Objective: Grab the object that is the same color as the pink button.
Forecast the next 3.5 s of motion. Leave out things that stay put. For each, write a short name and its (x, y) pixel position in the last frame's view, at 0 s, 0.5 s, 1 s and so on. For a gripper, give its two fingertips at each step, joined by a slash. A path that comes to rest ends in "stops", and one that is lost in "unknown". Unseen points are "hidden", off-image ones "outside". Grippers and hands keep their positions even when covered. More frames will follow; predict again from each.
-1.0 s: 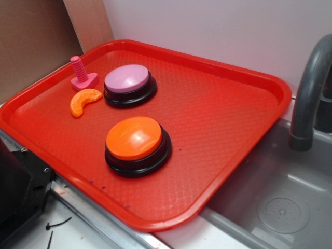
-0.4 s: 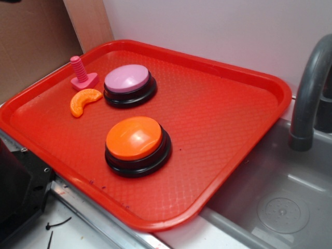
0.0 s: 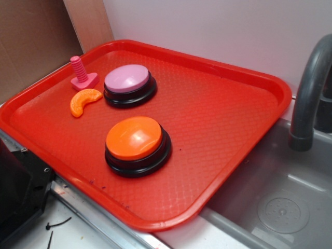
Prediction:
pink plastic bolt: (82, 76) (82, 76) (82, 76) (82, 76) (82, 76) (80, 58) (75, 27) (72, 2)
robot's right gripper: outside (25, 21)/(67, 7) (51, 50)/(88, 38) (68, 72)/(103, 61) (71, 78)/(100, 69) (77, 76)/(94, 71) (72, 49)/(91, 45) outside

